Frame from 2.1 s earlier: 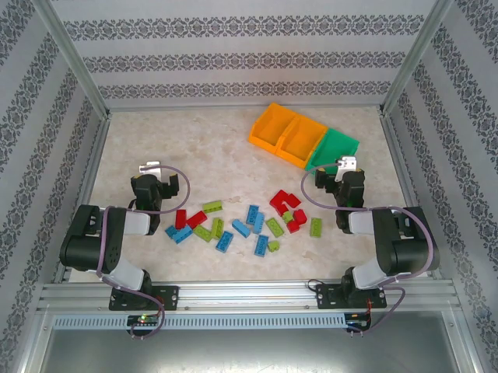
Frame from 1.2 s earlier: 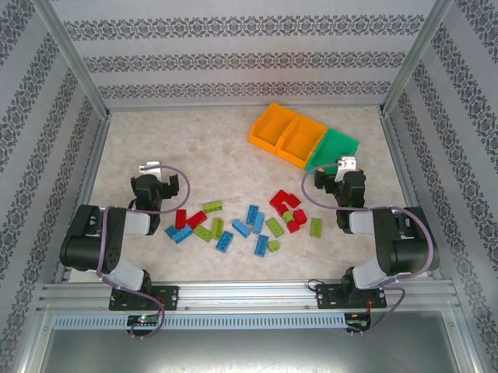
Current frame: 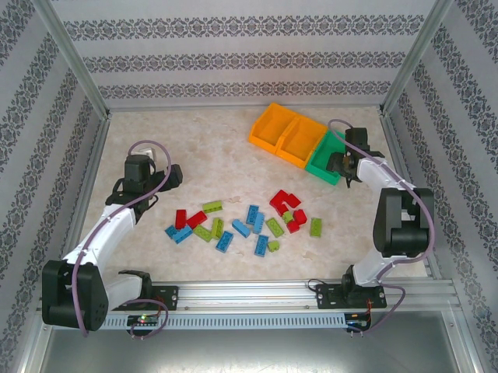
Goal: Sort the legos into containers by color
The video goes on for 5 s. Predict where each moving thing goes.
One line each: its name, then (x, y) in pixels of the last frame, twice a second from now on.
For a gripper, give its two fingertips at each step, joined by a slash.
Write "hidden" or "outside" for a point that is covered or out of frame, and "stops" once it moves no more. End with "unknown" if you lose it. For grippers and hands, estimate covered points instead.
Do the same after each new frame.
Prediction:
joined orange and green bins: (302, 142) (296, 144) (270, 156) (256, 163) stops
small red brick: (300, 217) (300, 217) (300, 217) (300, 217) (300, 217) (300, 217) (300, 217) (301, 217) (302, 214) hidden (285, 168)
robot's left gripper: (149, 176)/(176, 170) (149, 179)/(175, 173) (149, 179)/(176, 173) (152, 182)/(178, 176) (155, 183)/(181, 178) (164, 185)/(189, 181) (166, 185)/(191, 182) (166, 185)/(191, 182) (164, 186)/(189, 182) (160, 195)/(186, 188) (159, 212)/(184, 205)
robot's right gripper: (334, 166)/(352, 172) (338, 168)/(343, 170) (320, 167)/(323, 168) (302, 167)/(312, 167) (300, 168)/(322, 166) (293, 214)/(310, 212) (293, 218)/(307, 216) (297, 218)/(308, 216) (299, 209)/(307, 208) (295, 165)/(302, 166) (285, 162)/(296, 162)

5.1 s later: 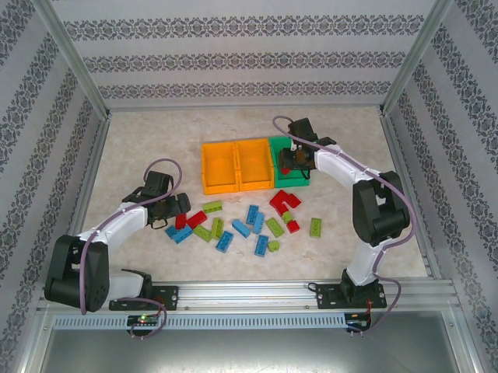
long red brick: (181, 219) (181, 219) hidden (181, 219) (181, 219) (181, 219) (186, 204) (219, 175) (278, 141) (287, 152) (290, 163)
robot's left gripper: (160, 213)/(184, 205) (164, 213)/(185, 207) (169, 221)/(191, 216) (166, 222)/(187, 216) (166, 220)/(186, 214) (171, 219)/(185, 215) (175, 215)/(183, 213) (221, 163)/(228, 162) (280, 135)/(286, 134) (278, 143)/(294, 140) (266, 150)/(288, 147)
robot's right gripper: (284, 162)/(296, 163) (282, 165)/(303, 167) (286, 169)/(309, 170) (288, 172)/(311, 174) (289, 174)/(311, 176) (294, 171)/(318, 174) (305, 174)/(329, 178) (309, 184)/(332, 189) (306, 203)/(328, 207) (291, 217)/(311, 217) (287, 232)/(306, 228)

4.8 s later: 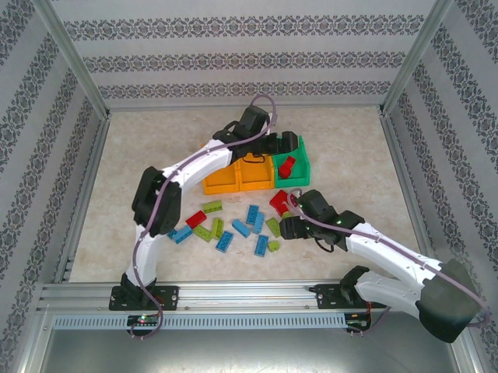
robot's left gripper: (272, 149)/(295, 145) (246, 164)/(269, 162) (231, 169)/(255, 167) (227, 172)/(251, 171) (224, 176)/(249, 175) (221, 181)/(246, 181) stops
robot's right gripper: (285, 228)/(305, 224) (287, 232)/(306, 228) (289, 229)/(299, 226) (292, 216)/(301, 215) (292, 169)/(299, 170) (285, 157)/(301, 160) (286, 189)/(304, 187) (288, 204)/(304, 200) (288, 205)/(304, 200) (290, 204)/(301, 199) (292, 199)/(299, 197)

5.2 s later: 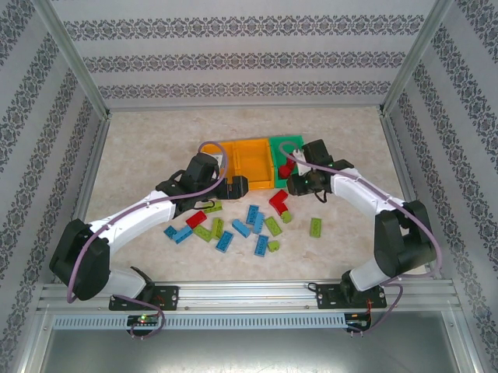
long red brick: (279, 198) (279, 198) (279, 198) (279, 198) (275, 198) (272, 197) (273, 198) (276, 199) (278, 200) (282, 188) (285, 176)
robot's left gripper: (220, 184)/(245, 185) (220, 186)/(244, 185) (219, 187)/(244, 187) (219, 190)/(243, 190) (218, 190)/(242, 191) (214, 192)/(239, 193) (212, 190)/(237, 192) stops
robot's right gripper: (292, 188)/(299, 186) (284, 161)/(299, 165) (278, 189)/(298, 192) (272, 197)/(292, 201) (265, 195)/(284, 200) (263, 194)/(282, 199) (262, 195)/(281, 201) (268, 197)/(281, 200) (274, 198)/(282, 200) (274, 201)/(281, 204) (272, 187)/(280, 190)

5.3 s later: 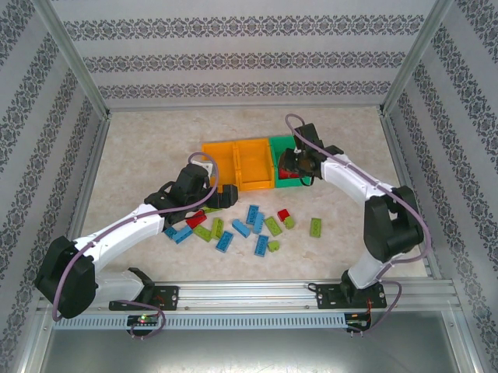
small red brick: (283, 214) (283, 214) (283, 214) (283, 214) hidden hidden (286, 169) (284, 163) (282, 158) (281, 154) (282, 153)
robot's left gripper: (209, 190)/(234, 192) (207, 191)/(232, 192) (207, 192)/(233, 193) (210, 193)/(235, 194) (210, 193)/(235, 194) (197, 200)/(224, 201) (198, 207)/(225, 206) (201, 207)/(228, 205) (200, 209)/(224, 206) (202, 210)/(224, 207) (207, 207)/(220, 206)
robot's right gripper: (283, 164)/(291, 166) (278, 157)/(298, 161) (277, 202)/(296, 197) (275, 217)/(291, 211) (279, 221)/(290, 217) (279, 214)/(286, 212) (286, 170)/(294, 170) (288, 154)/(295, 155) (284, 156)/(302, 157) (297, 169)/(317, 172) (303, 183)/(323, 185)

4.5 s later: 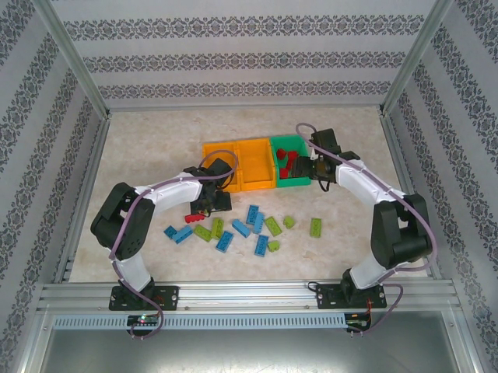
long lime green brick: hidden hidden (223, 211) (224, 211) (224, 211) (224, 211) hidden hidden hidden hidden (223, 176)
robot's left gripper: (202, 210)/(223, 207) (207, 207)/(220, 206) (206, 203)/(221, 201) (214, 209)/(235, 208) (215, 210)/(237, 208) (216, 212)/(237, 210) (216, 211)/(233, 210) (220, 188)/(238, 187) (209, 162)/(227, 162) (208, 166)/(230, 166) (197, 165)/(224, 165)
robot's right gripper: (297, 169)/(317, 172) (303, 183)/(323, 186) (308, 201)/(328, 204) (308, 201)/(328, 205) (308, 202)/(328, 206) (308, 204)/(328, 208) (308, 204)/(329, 208) (308, 210)/(328, 214) (307, 217)/(327, 222) (307, 225)/(322, 229) (309, 226)/(317, 227)

